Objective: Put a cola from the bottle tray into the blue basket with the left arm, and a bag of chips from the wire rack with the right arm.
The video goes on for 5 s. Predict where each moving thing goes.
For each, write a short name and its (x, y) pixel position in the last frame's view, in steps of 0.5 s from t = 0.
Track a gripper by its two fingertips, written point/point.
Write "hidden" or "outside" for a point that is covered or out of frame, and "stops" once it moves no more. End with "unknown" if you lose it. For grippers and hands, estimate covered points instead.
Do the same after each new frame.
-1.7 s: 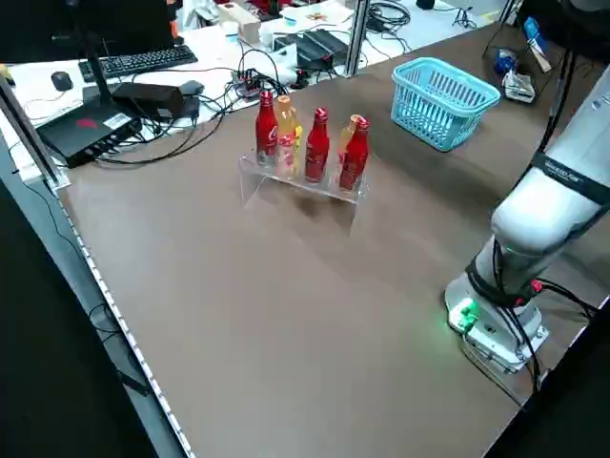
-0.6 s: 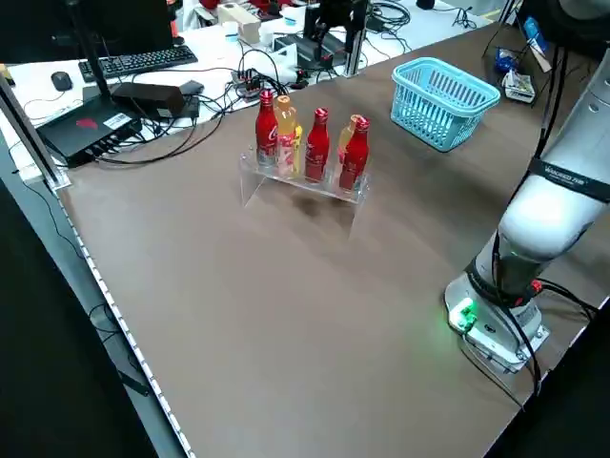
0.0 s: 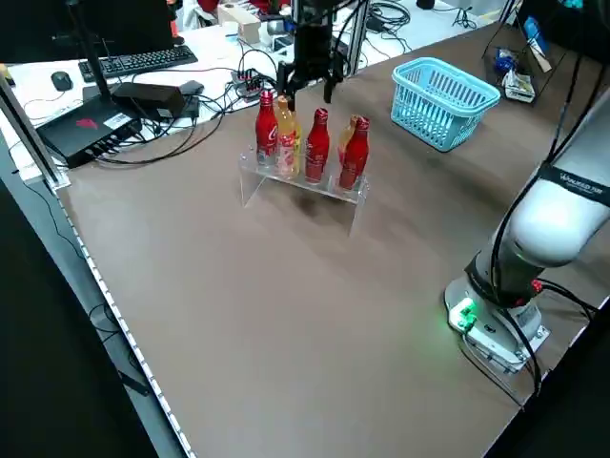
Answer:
red cola bottle: (317, 149) (318, 149) (318, 148) (317, 140) (316, 132) (318, 100) (347, 75) (389, 58) (418, 55) (435, 65) (440, 68)
black gripper: (291, 109)/(327, 102) (303, 118)/(329, 113) (313, 125)/(331, 122) (313, 116)/(330, 114) (312, 108)/(328, 106) (314, 72)/(331, 70) (344, 46)/(360, 43) (388, 29)/(401, 25) (419, 27)/(429, 23) (438, 39)/(445, 34) (445, 44)/(450, 38)

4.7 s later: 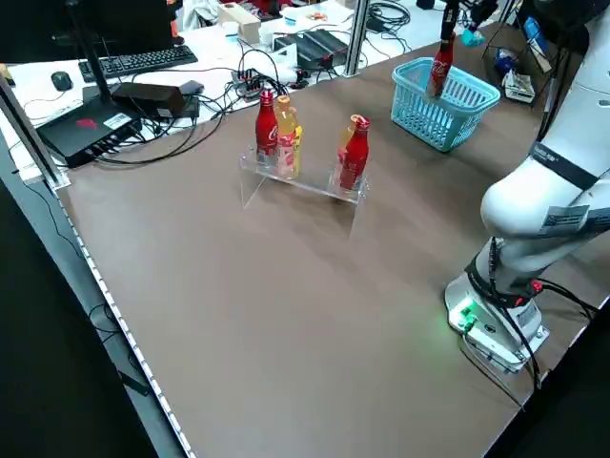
red cola bottle: (440, 68) (440, 68) (440, 68) (441, 68) (446, 65) (451, 67) (454, 80) (457, 92) (458, 99) stops
black gripper: (445, 43)/(450, 37) (445, 44)/(450, 38) (446, 46)/(451, 39) (447, 46)/(452, 40) (453, 44)/(458, 38) (458, 48)/(462, 42) (460, 63)/(464, 56) (462, 77)/(465, 71) (463, 87)/(467, 79) (458, 86)/(462, 77) (442, 67)/(449, 57)

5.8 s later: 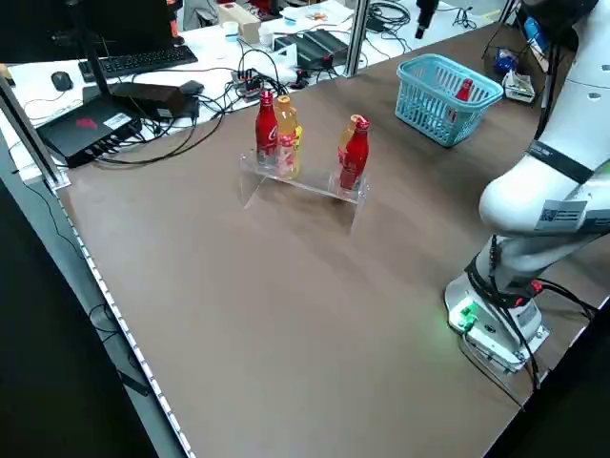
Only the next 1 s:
black gripper: (417, 38)/(427, 26) (392, 31)/(410, 21) (367, 24)/(394, 17)

